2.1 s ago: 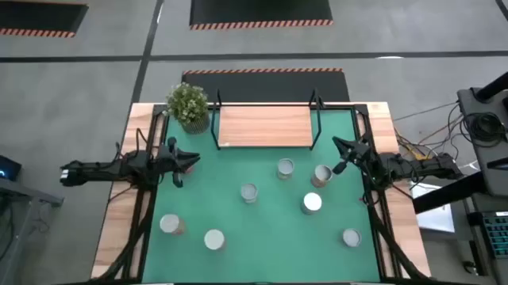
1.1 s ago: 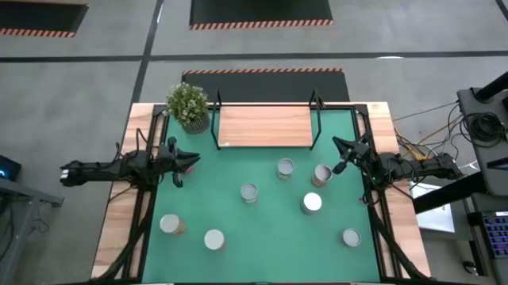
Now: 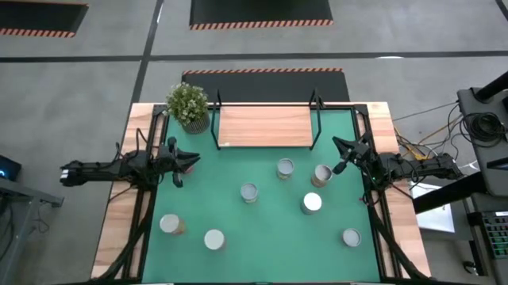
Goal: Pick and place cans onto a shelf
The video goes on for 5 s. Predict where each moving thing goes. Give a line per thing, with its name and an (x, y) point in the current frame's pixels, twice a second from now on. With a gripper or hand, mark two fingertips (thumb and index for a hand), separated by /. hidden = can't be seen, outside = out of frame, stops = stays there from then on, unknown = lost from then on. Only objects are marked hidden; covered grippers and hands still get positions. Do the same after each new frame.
robot's left gripper: (200, 155)/(200, 157) (200, 155)/(200, 157) (200, 155)/(200, 157) (200, 155)/(200, 157) (200, 155)/(200, 157) (192, 146)/(192, 148) (184, 142)/(183, 144) (210, 150)/(209, 152) (231, 173)/(231, 175) (246, 202)/(245, 205) (247, 197)/(247, 205)
robot's right gripper: (331, 140)/(331, 140) (331, 140)/(331, 140) (331, 140)/(331, 140) (331, 140)/(331, 140) (330, 141)/(330, 141) (324, 152)/(324, 151) (328, 148)/(328, 148) (332, 140)/(332, 140) (329, 139)/(329, 139) stops

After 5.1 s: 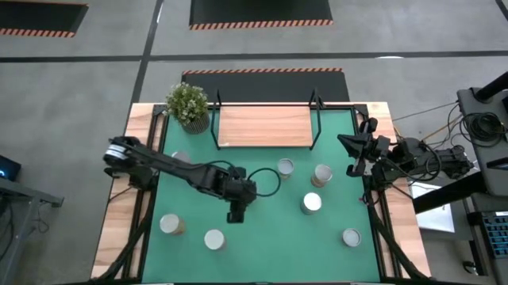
small can with silver lid: (249, 193) (249, 193) (249, 193) (249, 193) (249, 193) (249, 193) hidden (249, 136) (248, 135) (247, 132) (245, 130)
robot's left gripper: (248, 194)/(247, 204) (250, 181)/(250, 200) (251, 183)/(250, 201) (252, 183)/(251, 201) (252, 183)/(251, 201) (252, 186)/(250, 201) (256, 180)/(250, 194) (256, 139)/(251, 153) (248, 116)/(246, 129) (248, 120)/(246, 133) (248, 118)/(246, 133)

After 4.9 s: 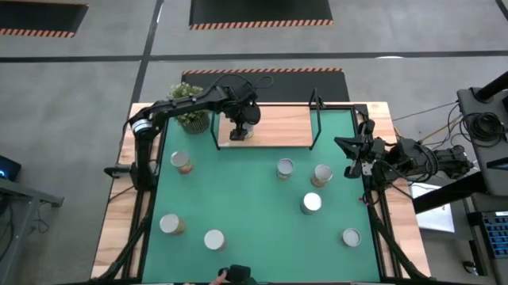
small can with silver lid: (245, 130) (245, 129) (245, 129) (242, 127) (240, 126) (237, 124) (237, 121) (236, 119) stops
human hand: (221, 283)/(225, 272) (217, 283)/(221, 274) outside outside outside outside outside outside (200, 283)/(206, 272) stops
robot's left gripper: (248, 119)/(246, 133) (245, 116)/(243, 131) (247, 119)/(246, 126) (246, 123)/(246, 123) (236, 117)/(236, 117) (239, 116)/(239, 116) (237, 120)/(237, 120) (235, 111)/(235, 111) stops

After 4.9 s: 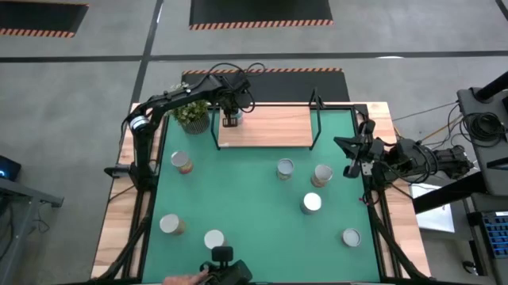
robot's left gripper: (234, 110)/(234, 110) (233, 108)/(233, 108) (242, 109)/(242, 109) (252, 151)/(252, 151) (234, 154)/(234, 154) (225, 150)/(225, 150) stops
robot's right gripper: (325, 142)/(325, 142) (325, 142)/(325, 142) (325, 142)/(325, 142) (323, 143)/(323, 143) (306, 153)/(306, 152) (306, 185)/(306, 185) (315, 200)/(315, 200) (316, 198)/(316, 198) (312, 206)/(316, 192) (311, 213)/(316, 193) (311, 212)/(316, 192)

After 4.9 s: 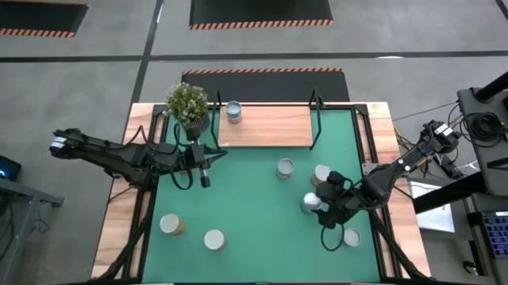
dark can with white lid: (311, 203) (311, 204) (310, 204) (300, 203) (281, 181) (264, 142) (258, 119) (256, 114) stops
robot's left gripper: (228, 152)/(228, 152) (228, 152)/(228, 152) (228, 152)/(228, 152) (228, 154)/(228, 154) (225, 161)/(225, 161) (213, 153)/(213, 153) stops
robot's right gripper: (311, 211)/(316, 192) (311, 213)/(315, 194) (309, 212)/(313, 197) (299, 212)/(304, 195) (278, 187)/(284, 171) (262, 143)/(271, 130) (253, 120)/(263, 110) (252, 112)/(263, 103) (252, 111)/(264, 102) (251, 106)/(263, 97) (254, 121)/(259, 113)

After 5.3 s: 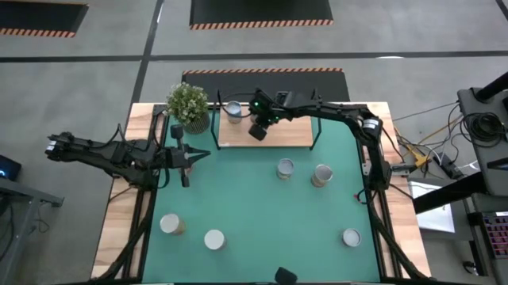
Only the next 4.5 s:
robot's left gripper: (211, 152)/(211, 152) (211, 152)/(211, 152) (211, 152)/(211, 152) (211, 152)/(211, 152) (211, 152)/(211, 152) (222, 180)/(222, 180) stops
robot's right gripper: (259, 120)/(259, 119) (256, 113)/(256, 113) (258, 111)/(258, 110) (257, 110)/(257, 110) (252, 118)/(252, 117) (250, 158)/(250, 158) (260, 171)/(260, 171) (263, 169)/(263, 169) (274, 190)/(274, 190) (272, 209)/(272, 209)

